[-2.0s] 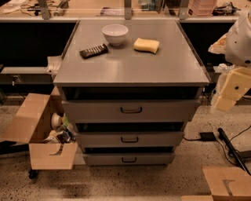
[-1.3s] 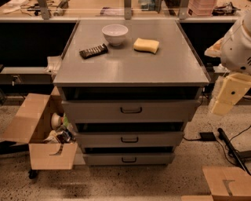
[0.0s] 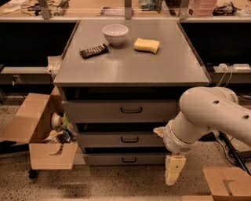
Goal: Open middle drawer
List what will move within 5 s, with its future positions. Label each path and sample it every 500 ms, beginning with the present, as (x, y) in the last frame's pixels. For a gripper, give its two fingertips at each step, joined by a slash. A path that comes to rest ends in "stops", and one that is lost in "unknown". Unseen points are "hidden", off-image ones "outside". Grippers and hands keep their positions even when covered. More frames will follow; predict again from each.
robot gripper: (154, 130)/(169, 184) (151, 133)/(167, 185) (146, 141)/(163, 188) (144, 139)/(161, 184) (143, 138)/(159, 179) (148, 131)/(161, 169) (154, 127)/(162, 162) (155, 127)/(161, 159) (156, 128)/(157, 156) (155, 129)/(156, 145) (155, 129)/(155, 141)

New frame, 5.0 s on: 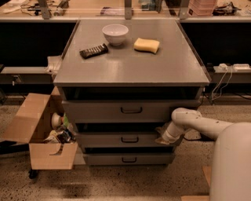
grey drawer with black handle: (129, 135) (129, 136) (130, 138) (130, 139) stops
robot gripper: (155, 129)/(155, 141) (155, 130)/(155, 141) (155, 133)/(155, 142) (153, 137)/(154, 144) (153, 140)/(153, 147) (153, 140)/(153, 147) (153, 140)/(153, 147) (151, 137)/(155, 156) (152, 128)/(159, 164) (151, 132)/(158, 164) (151, 136)/(157, 165)

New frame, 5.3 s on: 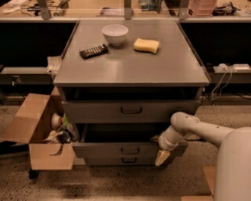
grey drawer with black handle: (130, 141) (130, 144) (130, 145) (130, 146) (130, 147) (130, 148) stops
robot gripper: (151, 139)/(157, 165) (152, 143)/(155, 160) (153, 146)/(154, 159) (153, 148)/(155, 160) (153, 150)/(155, 162) (153, 152)/(155, 164) (153, 152)/(155, 164) (154, 152)/(159, 172) (154, 151)/(162, 180) (154, 150)/(166, 187) (154, 155)/(165, 186)

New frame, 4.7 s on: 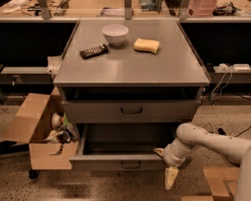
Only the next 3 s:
grey drawer with black handle: (130, 148) (131, 149) (131, 152) (131, 154) stops
robot gripper: (154, 150)/(168, 189) (154, 155)/(163, 183) (156, 160)/(161, 178) (158, 164)/(161, 176) (158, 164)/(161, 175) (158, 165)/(161, 176) (158, 166)/(161, 177)

